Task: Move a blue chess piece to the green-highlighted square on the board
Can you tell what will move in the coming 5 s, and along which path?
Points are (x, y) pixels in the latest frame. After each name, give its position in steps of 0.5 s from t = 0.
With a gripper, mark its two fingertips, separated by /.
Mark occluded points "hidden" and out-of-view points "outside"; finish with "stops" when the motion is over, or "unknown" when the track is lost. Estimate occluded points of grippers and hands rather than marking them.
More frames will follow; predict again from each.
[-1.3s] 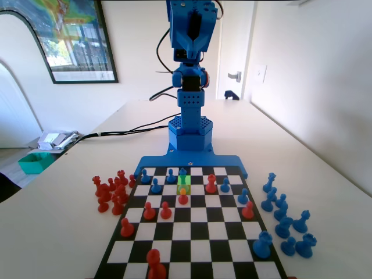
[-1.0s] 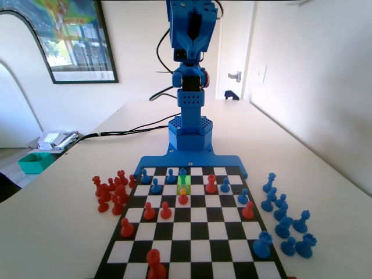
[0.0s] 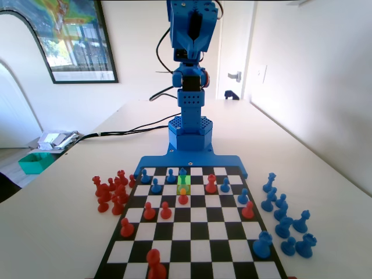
gripper: (189, 71)/(189, 71) (186, 70)/(186, 70) (149, 130)/(149, 130) (154, 152)/(154, 152) (168, 166)/(169, 166) (171, 176)/(181, 176) (176, 180)/(185, 179) (178, 186)/(186, 185) (179, 191)/(188, 190) stops

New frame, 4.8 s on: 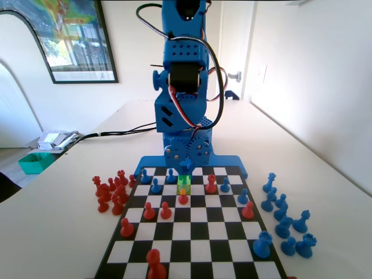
blue chess king: (184, 182) (184, 176) (184, 170) stops
gripper: (182, 191)/(186, 191) (181, 188)/(184, 188) (181, 180)/(184, 179) (183, 178)/(186, 178) (183, 180)/(186, 180) (183, 180)/(190, 179) (180, 170)/(187, 169) (177, 136)/(177, 136) (184, 100)/(184, 100) (189, 75)/(189, 75) (188, 71)/(189, 71)

